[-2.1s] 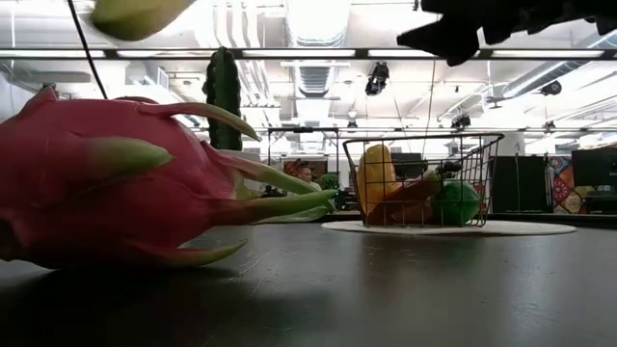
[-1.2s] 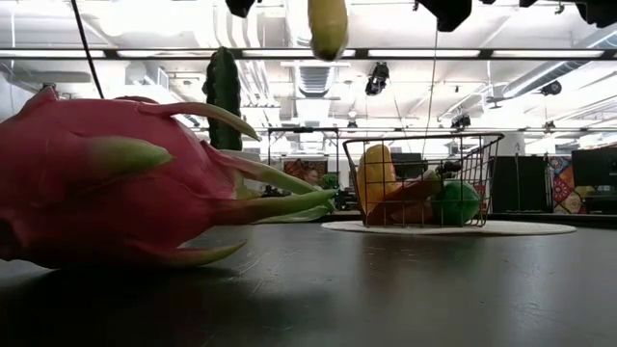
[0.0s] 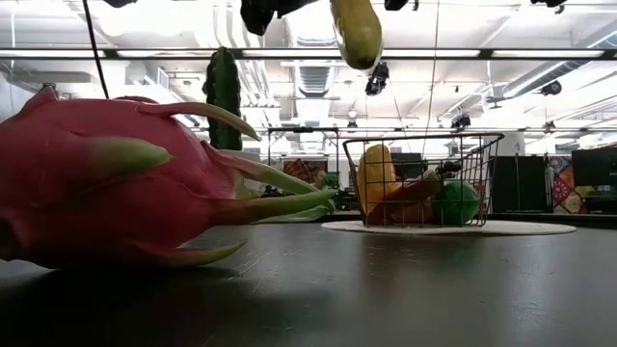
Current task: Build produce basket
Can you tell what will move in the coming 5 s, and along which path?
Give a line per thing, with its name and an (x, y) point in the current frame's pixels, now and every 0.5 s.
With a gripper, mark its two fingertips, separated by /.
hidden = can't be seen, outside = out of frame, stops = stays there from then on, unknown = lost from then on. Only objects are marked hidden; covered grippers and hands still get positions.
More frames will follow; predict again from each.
yellow banana: (355, 20) (357, 27) (377, 47) (398, 66) (396, 92) (388, 120) (393, 139) (399, 158) (403, 173) stops
left gripper: outside outside outside (288, 1)/(286, 13) (287, 2)/(285, 14) (285, 4)/(282, 16) (284, 2)/(282, 17) (283, 1)/(281, 18) (270, 9)/(270, 21) (207, 56)/(218, 36) (145, 102)/(166, 50)
right gripper: outside outside outside (383, 35)/(389, 31) (382, 57)/(389, 54) (382, 85)/(389, 83) (409, 70)/(409, 65) (435, 55)/(429, 47) (456, 42)/(442, 32) (452, 41)/(428, 30) (448, 40)/(413, 28)

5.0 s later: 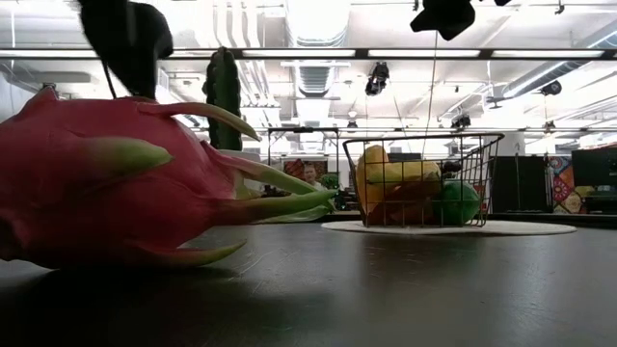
pink dragon fruit: (121, 183) (127, 182) (138, 181) (248, 79) (310, 31) (304, 29) (305, 29) (306, 29) (343, 45) (399, 95) (420, 127)
left gripper: (145, 102)/(166, 50) (52, 136)/(145, 106) (73, 149)/(154, 108) (210, 62)/(240, 60) (298, 28)/(294, 35) (287, 25)/(287, 35) (288, 26)/(287, 35) (290, 27)/(287, 35) outside outside outside
right gripper: (448, 40)/(413, 28) (449, 40)/(414, 30) (450, 46)/(415, 38) (450, 57)/(410, 45) (430, 65)/(381, 34) (402, 74)/(343, 39) (377, 51)/(345, 23) (373, 46)/(346, 18) (364, 31)/(362, 22) (391, 67)/(401, 68) (414, 89)/(419, 80)

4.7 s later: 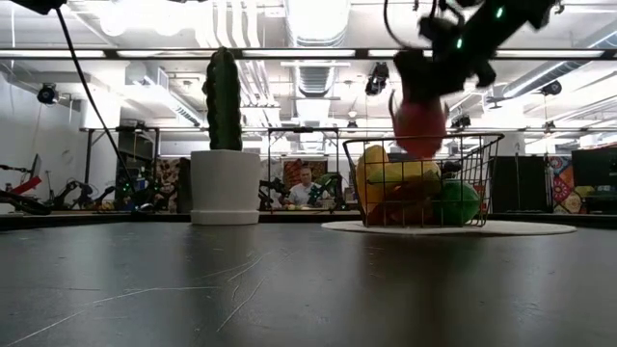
pink dragon fruit: (420, 121) (419, 130) (418, 139) (416, 147) stops
bunch of red grapes: hidden hidden hidden hidden hidden hidden hidden hidden (411, 73) (399, 78) (410, 121)
right gripper: (413, 98)/(421, 96) (414, 83)/(417, 69) (416, 68)/(413, 41) (417, 53)/(409, 13) outside outside outside outside (436, 27)/(447, 35) (403, 51)/(408, 50) (430, 86)/(420, 86)

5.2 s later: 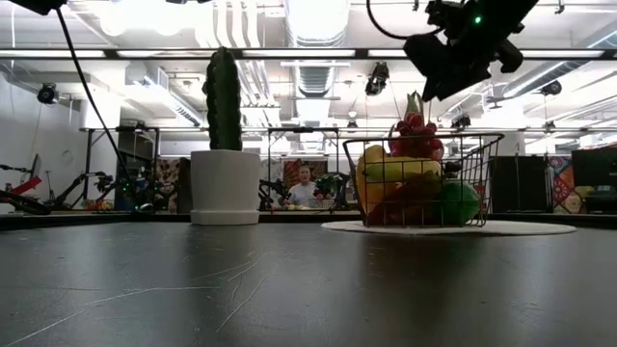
left gripper: outside outside outside (197, 29)/(196, 34) (176, 39)/(178, 45) (161, 45)/(163, 51) (159, 47)/(161, 53) (160, 57)/(162, 63) (164, 82)/(166, 87) (167, 115)/(165, 122) (165, 163)/(158, 172)
right gripper: (441, 99)/(424, 100) (428, 63)/(424, 67) (417, 33)/(421, 39) (417, 22)/(418, 27) (446, 38)/(446, 44) (474, 39)/(474, 45) (484, 49)/(485, 54) (480, 86)/(481, 91) (480, 89)/(480, 94) stops

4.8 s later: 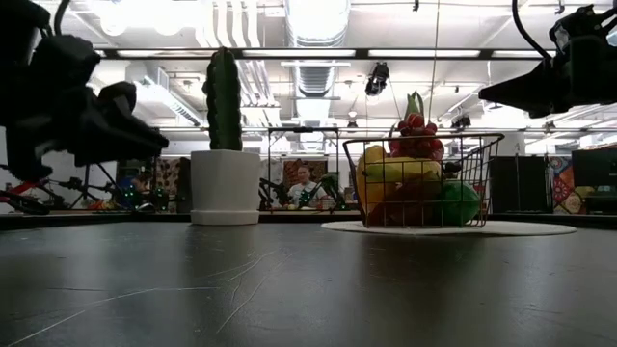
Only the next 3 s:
left gripper: (167, 142)/(160, 152) (162, 194)/(156, 200) (165, 197)/(155, 209) (171, 183)/(164, 198) stops

